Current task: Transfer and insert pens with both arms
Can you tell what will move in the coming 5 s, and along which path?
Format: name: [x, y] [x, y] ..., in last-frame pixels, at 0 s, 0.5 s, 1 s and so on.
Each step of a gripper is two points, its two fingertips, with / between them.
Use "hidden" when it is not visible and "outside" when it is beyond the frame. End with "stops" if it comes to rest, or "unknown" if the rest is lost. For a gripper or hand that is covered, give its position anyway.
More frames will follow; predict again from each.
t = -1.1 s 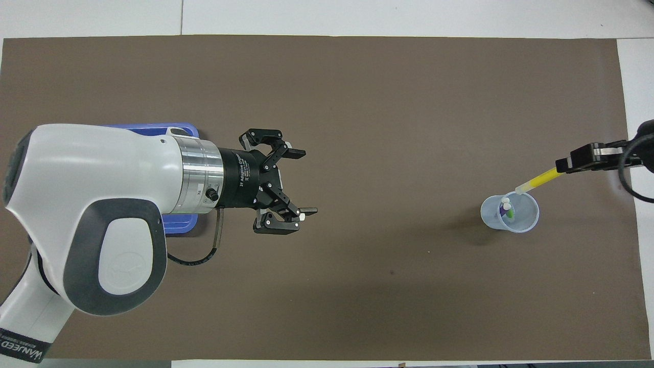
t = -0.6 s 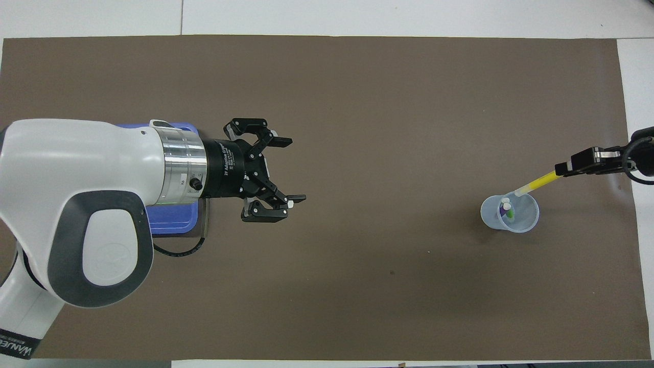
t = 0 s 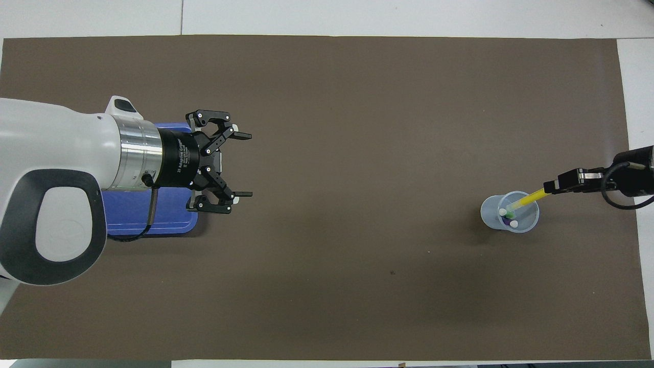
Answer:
purple pen: [509, 220] [512, 224] [524, 220] stops
robot's left gripper: [247, 137]/[249, 189] [197, 162]/[168, 202] [141, 188]/[88, 202] [92, 214]/[33, 209] [82, 203]/[24, 198] [89, 193]/[30, 194] [92, 187]/[33, 189] stops
robot's right gripper: [551, 189]/[546, 188] [553, 193]/[547, 192] [579, 187]/[554, 185] outside/[618, 178] outside/[616, 167] outside/[608, 179] outside/[625, 178] outside/[619, 178] outside/[617, 177] outside/[604, 176] outside/[602, 174]

